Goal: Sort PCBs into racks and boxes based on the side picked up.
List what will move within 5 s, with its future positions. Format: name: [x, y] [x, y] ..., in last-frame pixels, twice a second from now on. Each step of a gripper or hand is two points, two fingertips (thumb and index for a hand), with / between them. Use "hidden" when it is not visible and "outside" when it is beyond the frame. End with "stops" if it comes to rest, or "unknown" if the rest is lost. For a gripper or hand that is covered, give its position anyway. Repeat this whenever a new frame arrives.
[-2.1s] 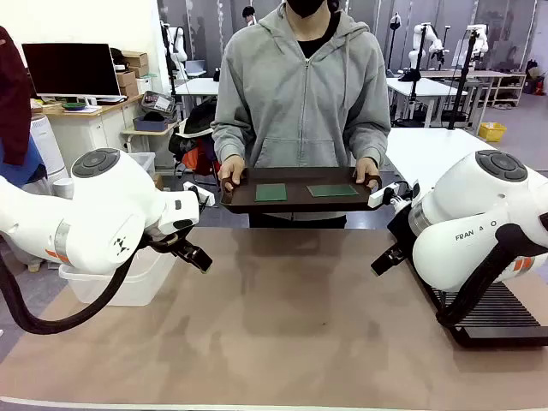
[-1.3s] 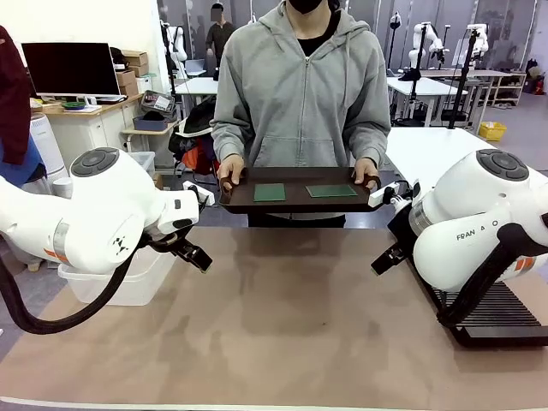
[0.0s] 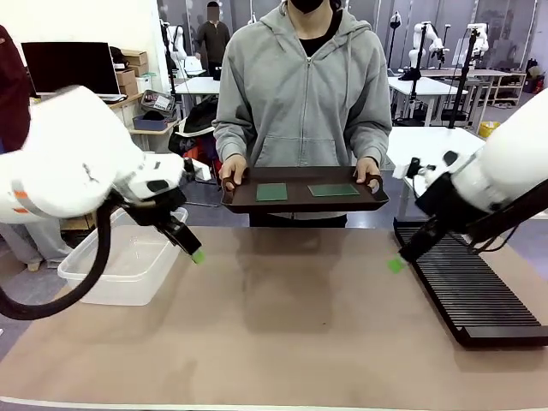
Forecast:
robot's left gripper: [202, 264]/[181, 246] [172, 225]/[155, 207] [171, 225]/[155, 207] [138, 204]/[139, 188] [107, 172]/[109, 156] [93, 156]/[92, 141] [86, 155]/[85, 141] [85, 161]/[84, 146] [84, 160]/[84, 146] stops
robot's right gripper: [405, 254]/[388, 269] [438, 209]/[429, 224] [442, 207]/[432, 222] [501, 164]/[506, 178] outside outside outside outside outside outside outside

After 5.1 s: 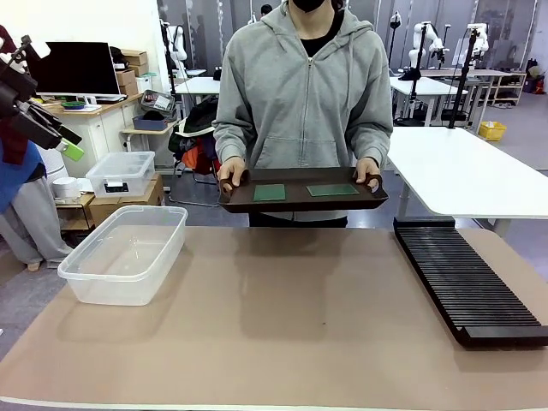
green circuit board: [270, 193] [269, 192] [268, 192] [268, 192] [268, 192] [266, 188] [263, 184] [259, 181] [242, 141] [187, 126] [169, 133]
green circuit board: [332, 190] [333, 190] [332, 190] [332, 190] [332, 190] [328, 187] [325, 185] [325, 185] [333, 184] [332, 179] [320, 177]
dark brown tray: [302, 190] [303, 190] [302, 190] [302, 190] [302, 190] [299, 188] [295, 186] [295, 185] [303, 184] [302, 180] [289, 178]
hand on the left: [236, 184]/[230, 189] [236, 184]/[229, 190] [235, 184]/[228, 189] [235, 184]/[228, 189] [239, 184]/[230, 189] [256, 182]/[236, 188] [274, 180]/[241, 187] [267, 176]/[242, 179] [244, 135]/[235, 142] [185, 119]/[177, 128] [167, 126]/[154, 131]
hand on the right: [360, 182]/[372, 186] [360, 182]/[372, 186] [359, 182]/[371, 186] [359, 182]/[371, 186] [358, 181]/[370, 186] [355, 179]/[367, 184] [352, 177]/[365, 182] [353, 177]/[366, 182] [359, 173]/[373, 178] [358, 168]/[372, 173] [347, 167]/[360, 171]
robot's left gripper: [80, 160]/[80, 145] [80, 160]/[80, 145] [80, 160]/[80, 145] [75, 157]/[72, 142] [73, 159]/[68, 143] [74, 159]/[69, 143] [58, 146]/[52, 131] [54, 141]/[48, 127] stops

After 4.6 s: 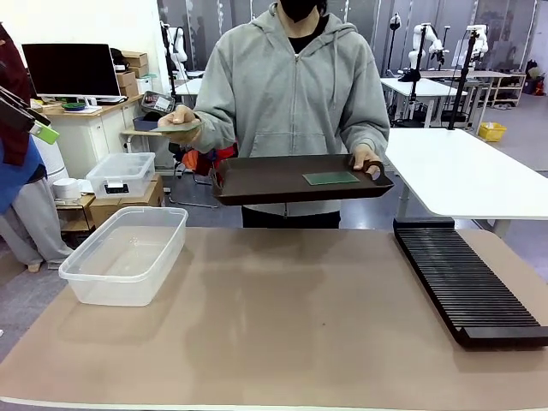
green circuit board: [176, 127] [167, 134] [178, 137] [188, 139] [191, 139] [194, 140] stops
green circuit board: [330, 178] [317, 177] [316, 180] [315, 182] [318, 182] [321, 182] [322, 182] [323, 183] stops
dark brown tray: [301, 179] [286, 178] [285, 180] [283, 182] [286, 182] [289, 182] [290, 181] [291, 183] stops
hand on the left: [173, 121]/[164, 129] [166, 128]/[152, 132] [176, 128]/[163, 132] [187, 129]/[174, 132] [189, 130]/[174, 135] [193, 131]/[176, 137] stops
hand on the right: [357, 168]/[371, 172] [344, 167]/[357, 171] [344, 170]/[356, 175] [344, 173]/[355, 179] [347, 172]/[358, 178] [349, 172]/[361, 178] [350, 172]/[362, 177] [351, 174]/[363, 179] stops
robot's left gripper: [54, 141]/[48, 127] [54, 141]/[48, 127] [54, 141]/[48, 127] [54, 141]/[48, 127] [54, 141]/[48, 127] [71, 138]/[48, 143] [104, 124]/[78, 150] [112, 120]/[88, 148] [142, 108]/[126, 144] [170, 108]/[160, 147] [183, 107]/[176, 147]

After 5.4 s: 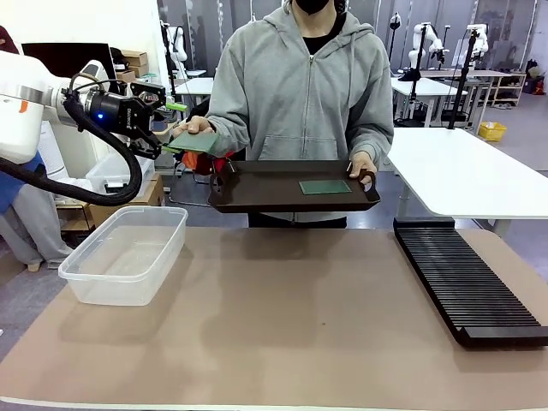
hand on the left: [192, 131]/[176, 136] [193, 130]/[174, 135] [191, 129]/[175, 134] [188, 129]/[175, 134] [188, 128]/[176, 134] [188, 128]/[176, 134] [188, 128]/[176, 134] [188, 128]/[176, 134] [192, 132]/[181, 139] [207, 155]/[197, 164] [223, 177]/[212, 190]
robot's left gripper: [189, 128]/[188, 139] [195, 136]/[195, 137] stops

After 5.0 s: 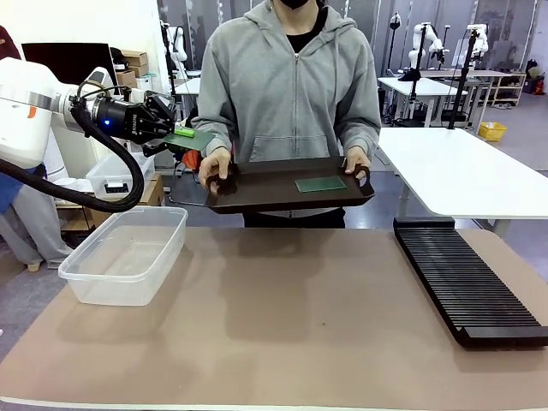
green circuit board: [188, 140] [172, 147] [134, 161] [128, 187] [133, 198] [134, 209] [136, 233] [141, 250] [144, 259] [145, 269] [145, 271]
green circuit board: [320, 184] [335, 186] stops
dark brown tray: [289, 185] [304, 185] stops
hand on the left: [223, 177]/[212, 190] [233, 181]/[221, 187] stops
hand on the right: [348, 172]/[360, 176] [362, 175]/[374, 179] stops
robot's left gripper: [193, 138]/[193, 139] [177, 143]/[177, 144] [129, 156]/[128, 157] [133, 186]/[132, 186] [138, 196]/[137, 196] [138, 203]/[137, 203] [139, 231]/[138, 231] [146, 249]/[145, 249] [151, 250]/[140, 251] [145, 231]/[129, 231] [142, 212]/[118, 210]

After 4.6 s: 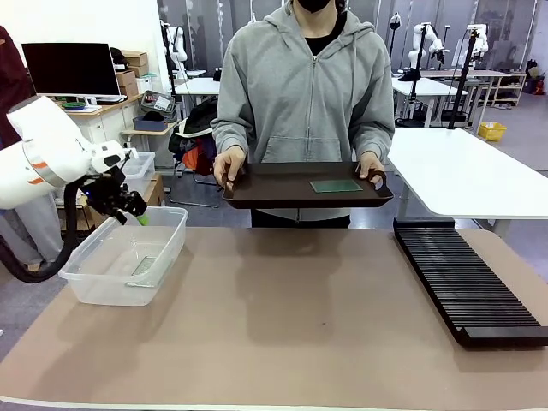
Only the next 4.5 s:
hand on the left: [231, 179]/[223, 185] [232, 178]/[223, 185] [233, 178]/[223, 184] [234, 177]/[223, 184] [234, 177]/[223, 184] [234, 178]/[222, 184] [233, 179]/[222, 185] [237, 178]/[225, 186] [242, 178]/[228, 185] [245, 177]/[230, 184]
hand on the right: [363, 176]/[375, 181] [363, 177]/[375, 181] [362, 177]/[374, 181] [360, 176]/[374, 181] [358, 176]/[374, 181] [358, 176]/[374, 180] [358, 176]/[374, 180] [359, 175]/[376, 179] [366, 171]/[387, 180] [352, 171]/[365, 183]
robot's left gripper: [144, 225]/[126, 225] [141, 210]/[118, 208] [132, 192]/[111, 189] [109, 167]/[100, 161] [81, 132]/[85, 125] [77, 125]/[81, 118] [79, 118]/[83, 112] [59, 95]/[74, 92] [55, 92]/[71, 89] [56, 92]/[71, 89]

